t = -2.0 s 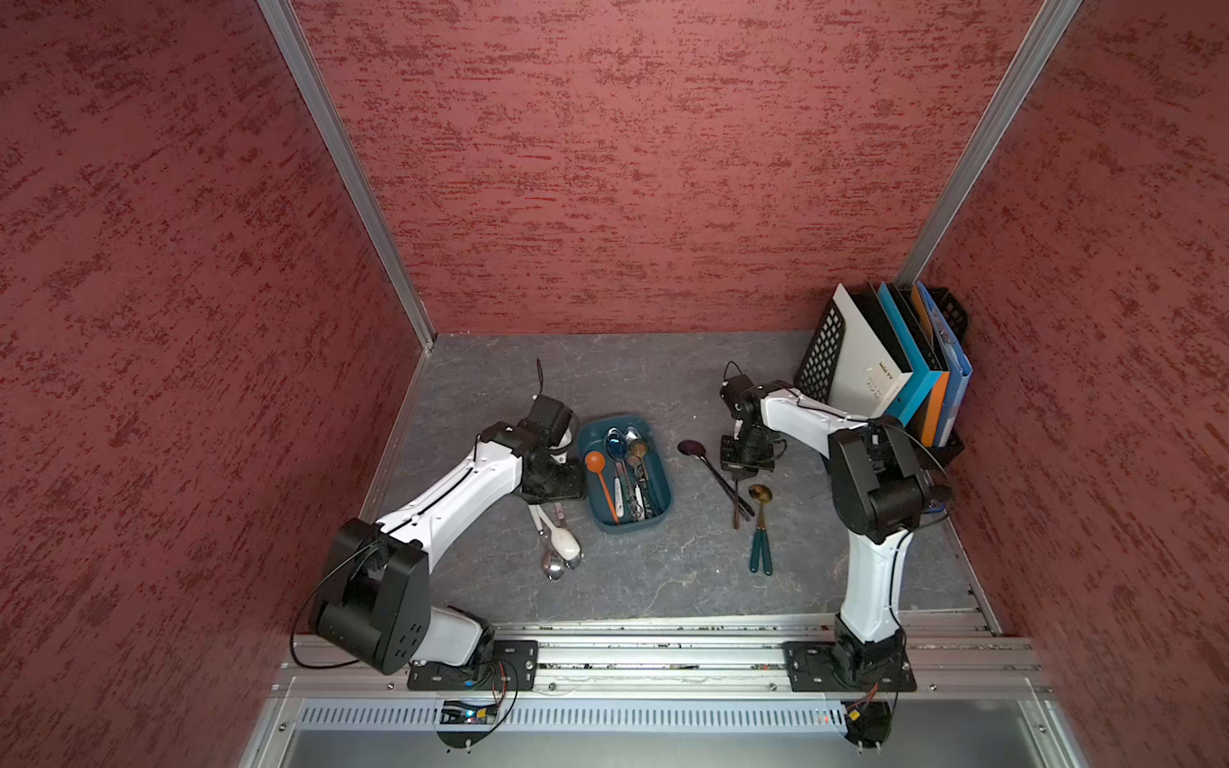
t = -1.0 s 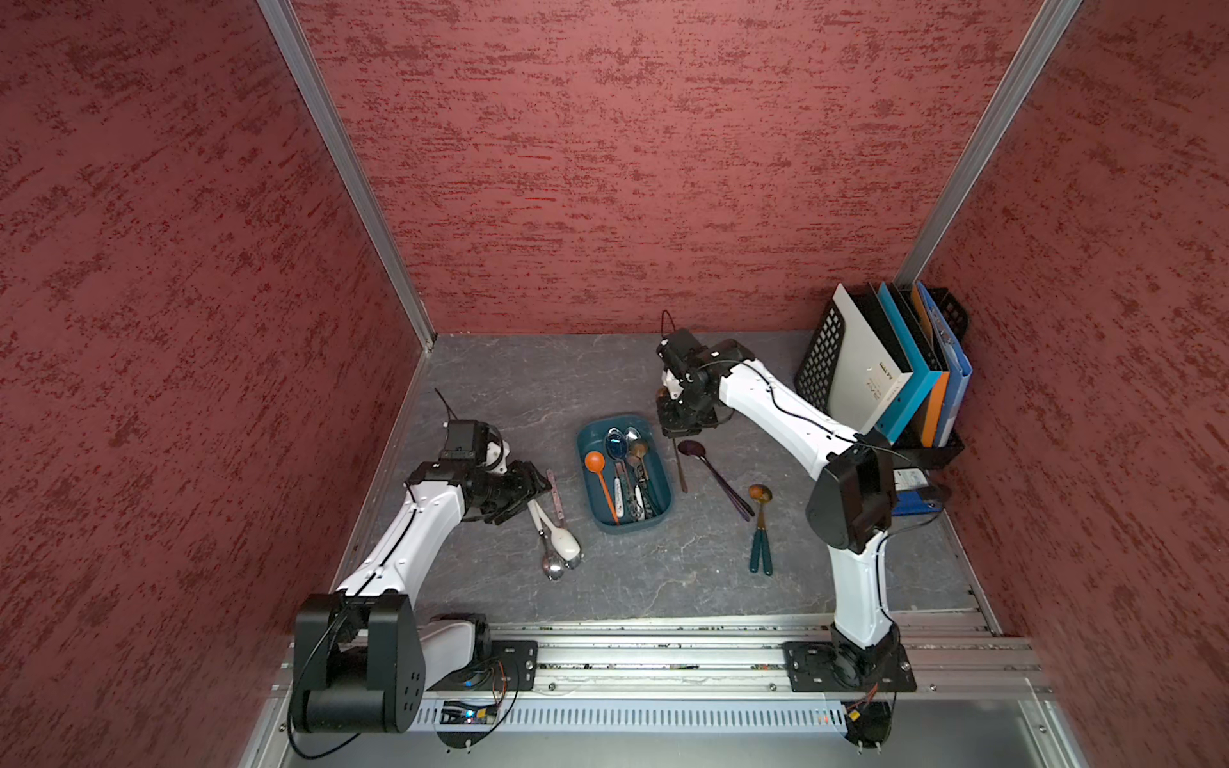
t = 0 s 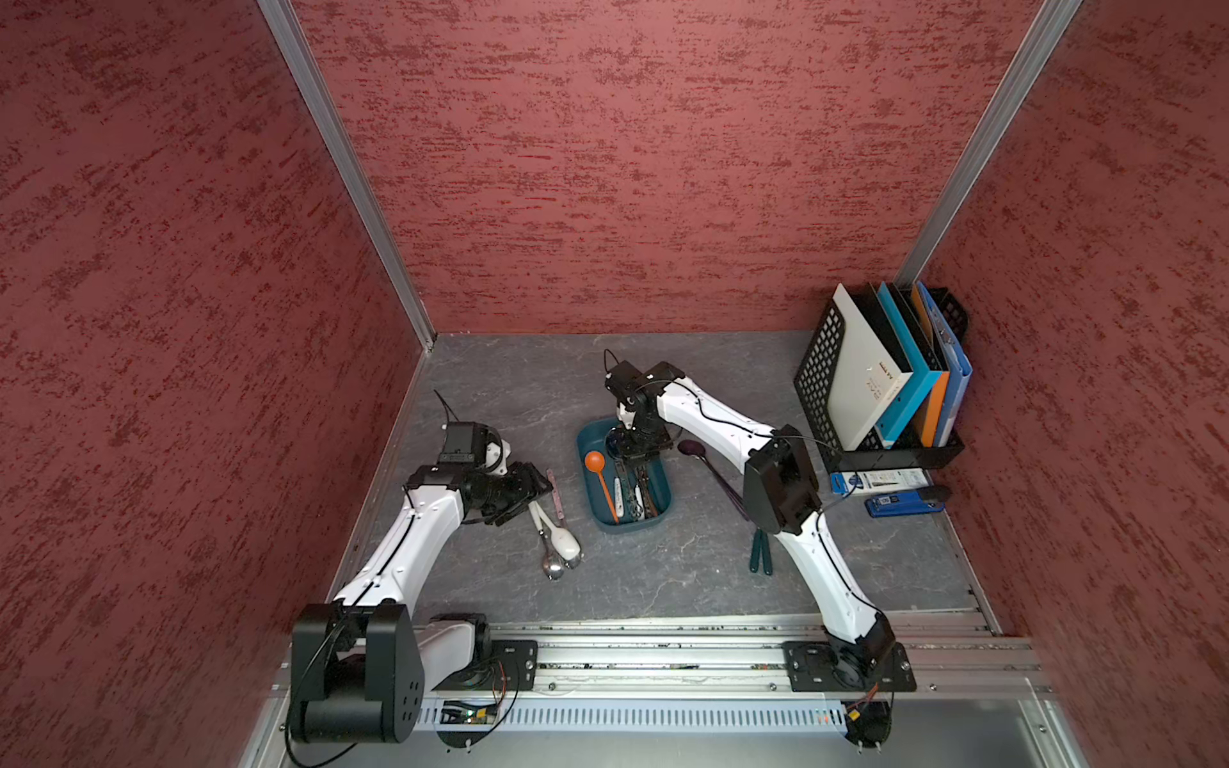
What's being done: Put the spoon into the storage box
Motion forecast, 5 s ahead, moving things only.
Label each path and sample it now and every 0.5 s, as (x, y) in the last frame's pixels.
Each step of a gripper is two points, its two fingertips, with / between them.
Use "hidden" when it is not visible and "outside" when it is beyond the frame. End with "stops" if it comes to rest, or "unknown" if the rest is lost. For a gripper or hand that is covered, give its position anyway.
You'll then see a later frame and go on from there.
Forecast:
robot's left gripper: (528, 504)/(551, 487) (531, 507)/(555, 491) (532, 510)/(556, 494) (551, 494)/(580, 487) (571, 483)/(601, 483) stops
robot's right gripper: (637, 464)/(638, 463) (639, 467)/(641, 467) (638, 467)/(643, 466) (656, 451)/(664, 449) (724, 505)/(733, 504) (740, 541)/(750, 541) (747, 545)/(758, 548) (750, 541)/(760, 544) (754, 546)/(764, 548) (753, 547)/(762, 550) (753, 539)/(759, 541)

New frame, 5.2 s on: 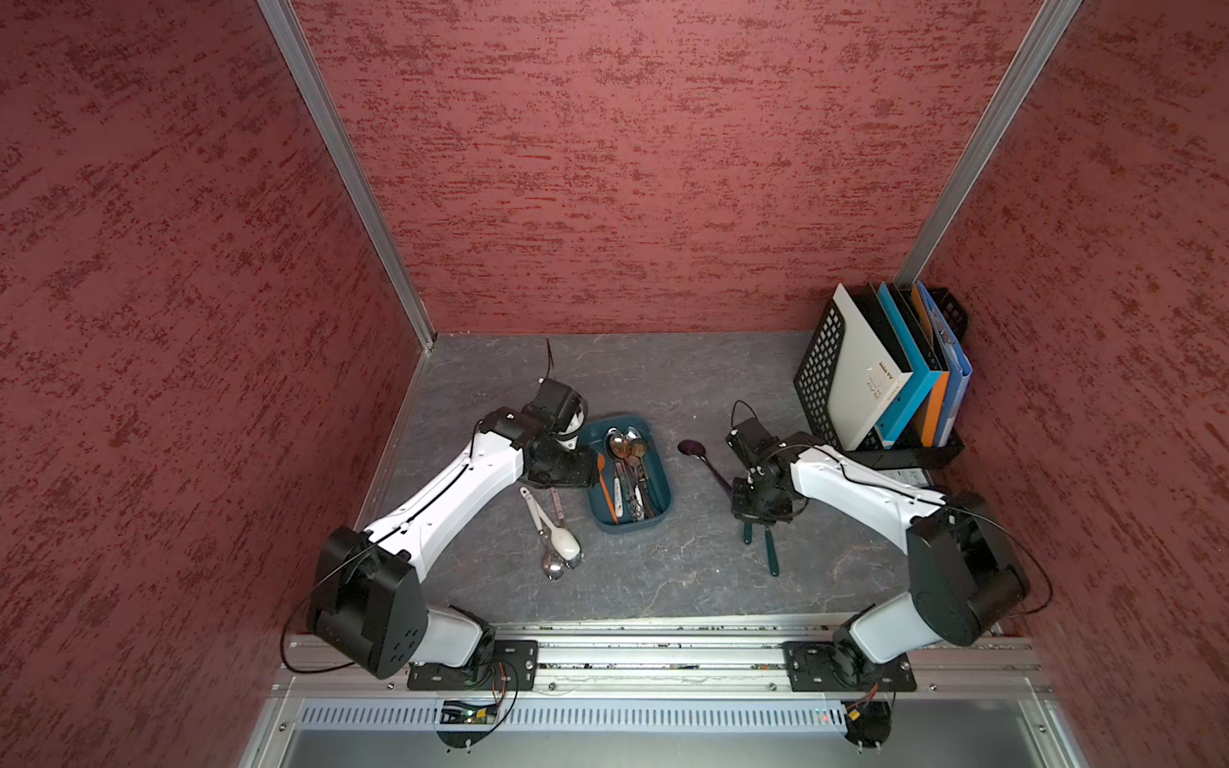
gold spoon with teal handle: (749, 499) (728, 445) (662, 455) (641, 471) stops
robot's left gripper: (566, 479)/(597, 479) (545, 502)/(572, 488) (540, 497)/(561, 477) (542, 499)/(563, 479) (541, 500)/(562, 481) (539, 502)/(563, 485) (559, 489)/(588, 482) (577, 487)/(608, 488) stops
robot's right gripper: (746, 519)/(752, 520) (725, 466)/(731, 467) (660, 468)/(666, 467) (642, 481)/(648, 480) (645, 491)/(650, 490) (644, 492)/(655, 489) (654, 473)/(669, 470) (735, 516)/(756, 515) (754, 534)/(775, 535) (757, 543)/(771, 544) (759, 544)/(764, 545)

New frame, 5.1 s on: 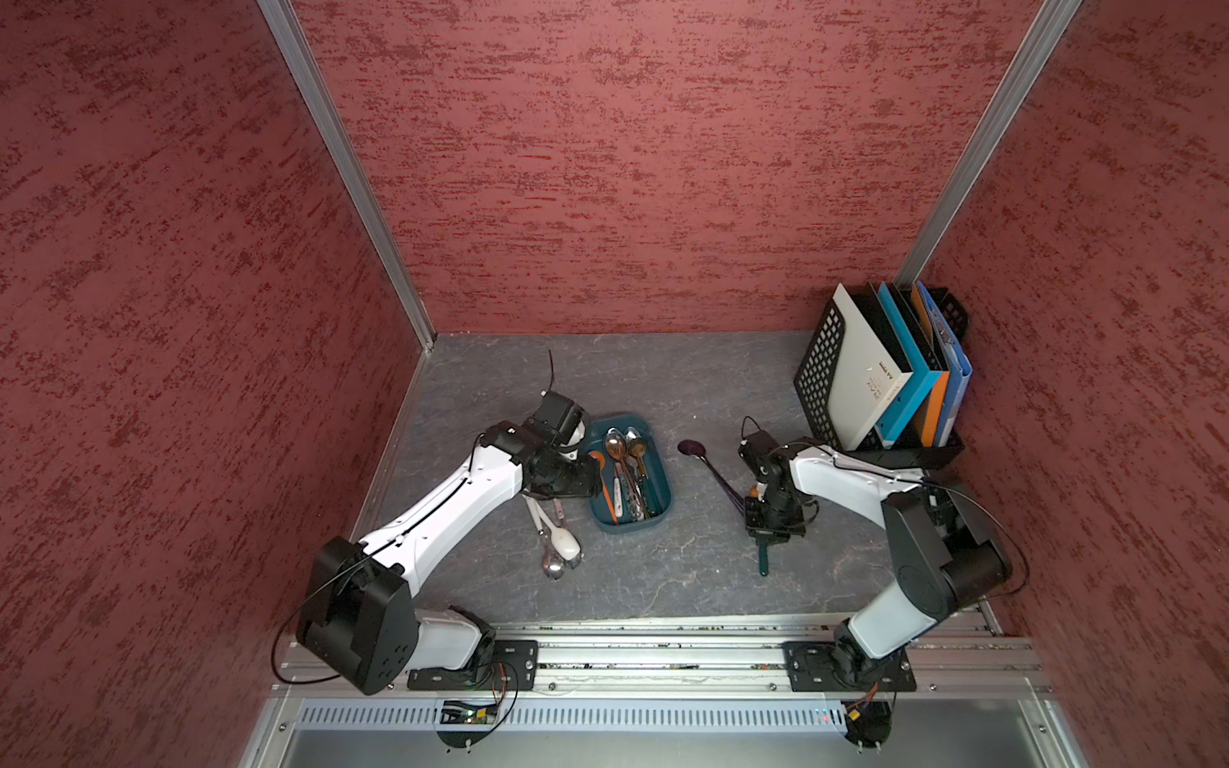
gold spoon with teal handle: (761, 528) (735, 473) (674, 453) (643, 473) stops
robot's left gripper: (568, 489)/(600, 488) (539, 501)/(567, 487) (533, 515)/(554, 493) (533, 517)/(554, 495) (531, 518)/(553, 496) (529, 514)/(552, 493) (550, 496)/(579, 484) stops
robot's right gripper: (759, 543)/(765, 544) (746, 478)/(752, 478) (668, 467)/(673, 466) (644, 481)/(649, 480) (645, 487)/(649, 485) (641, 483)/(655, 479) (673, 453)/(687, 447) (718, 466)/(728, 461) (723, 480)/(733, 475) (731, 489)/(740, 484) (733, 488)/(742, 484)

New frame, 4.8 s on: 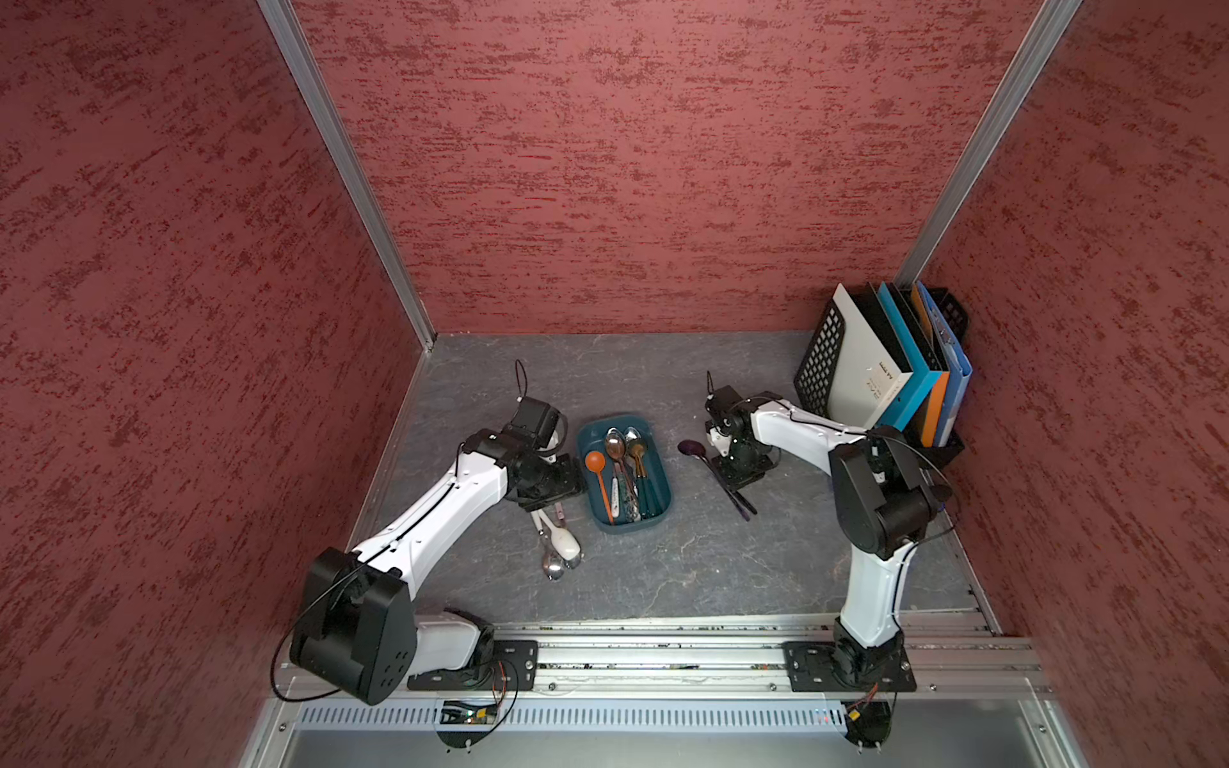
robot's right gripper: (732, 488)/(742, 484) (733, 487)/(741, 484) (736, 478)/(744, 475) (736, 479)/(739, 478) (734, 482)/(736, 481) (729, 489)/(731, 488) (714, 509)/(721, 508) (703, 484)/(713, 482) stops

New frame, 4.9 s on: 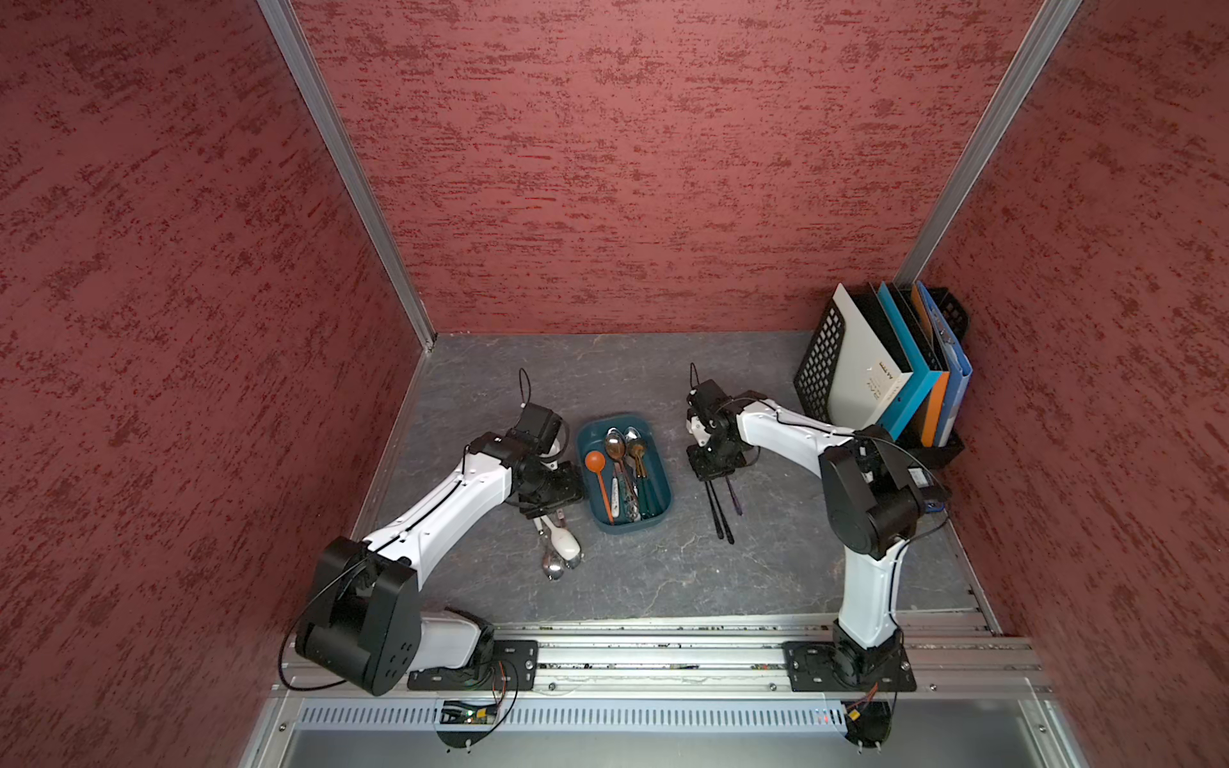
dark purple spoon: (710, 492) (710, 492) (708, 486) (688, 463) (642, 462) (640, 472) stops
robot's left gripper: (556, 508)/(587, 497) (556, 508)/(587, 497) (542, 499)/(572, 486) (533, 503)/(562, 488) (534, 512)/(560, 493) (531, 512)/(557, 494) (532, 515)/(558, 497) (533, 513)/(560, 497) (548, 497)/(578, 488) (558, 488)/(590, 481) (555, 490)/(587, 482)
robot's right gripper: (700, 479)/(707, 477) (701, 482)/(704, 481) (700, 479)/(701, 479) (683, 444)/(685, 444) (634, 457)/(636, 457) (634, 463)/(635, 462) (641, 456)/(642, 456) (638, 455)/(650, 453) (676, 451)/(691, 446) (709, 474)/(724, 469) (705, 476)/(716, 472)

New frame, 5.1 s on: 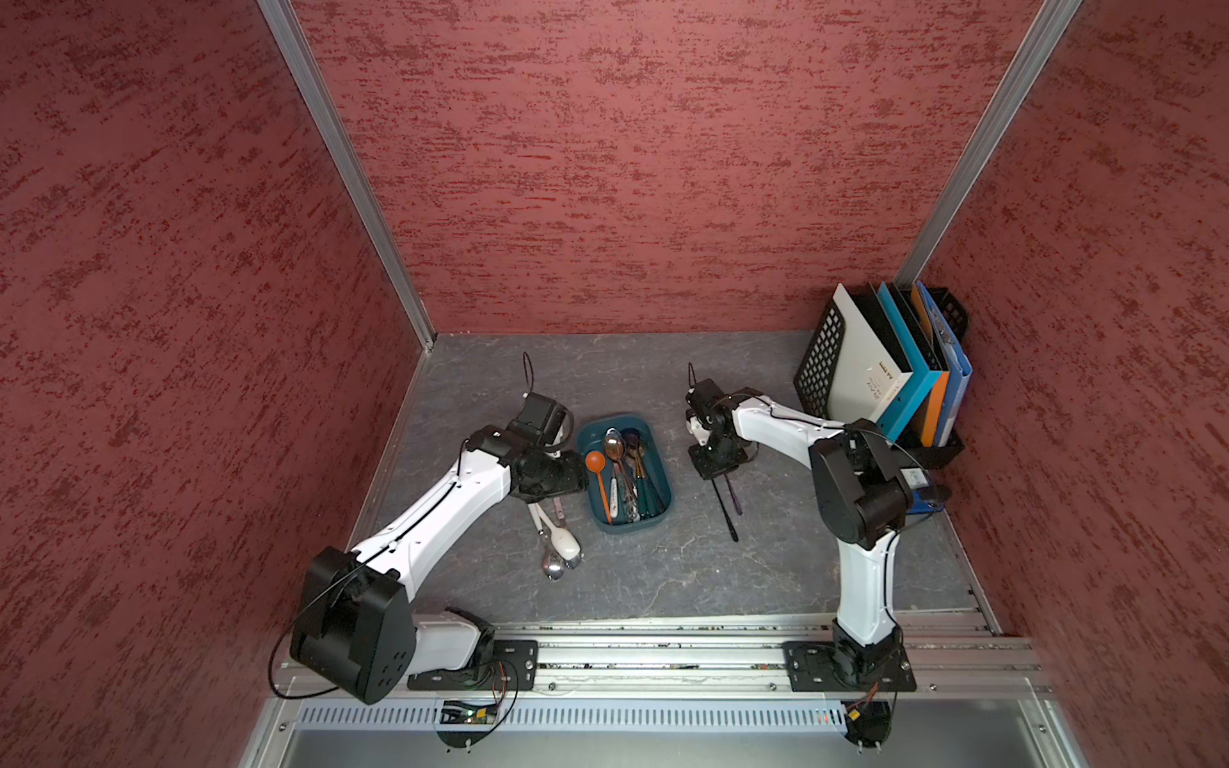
black spoon: (716, 495) (718, 491) (701, 464) (667, 455) (644, 466) stops
robot's left gripper: (555, 490)/(587, 483) (554, 493)/(587, 486) (541, 500)/(572, 488) (533, 511)/(560, 492) (537, 509)/(563, 491) (537, 509)/(564, 491) (541, 507)/(568, 491) (554, 495)/(586, 487) stops
robot's right gripper: (705, 476)/(714, 473) (710, 475)/(712, 474) (699, 444)/(700, 443) (648, 430)/(649, 429) (638, 447)/(640, 447) (639, 453)/(641, 453) (636, 454)/(646, 452) (663, 438)/(676, 434) (709, 445)/(723, 441) (711, 456)/(724, 452) (716, 456)/(719, 456)

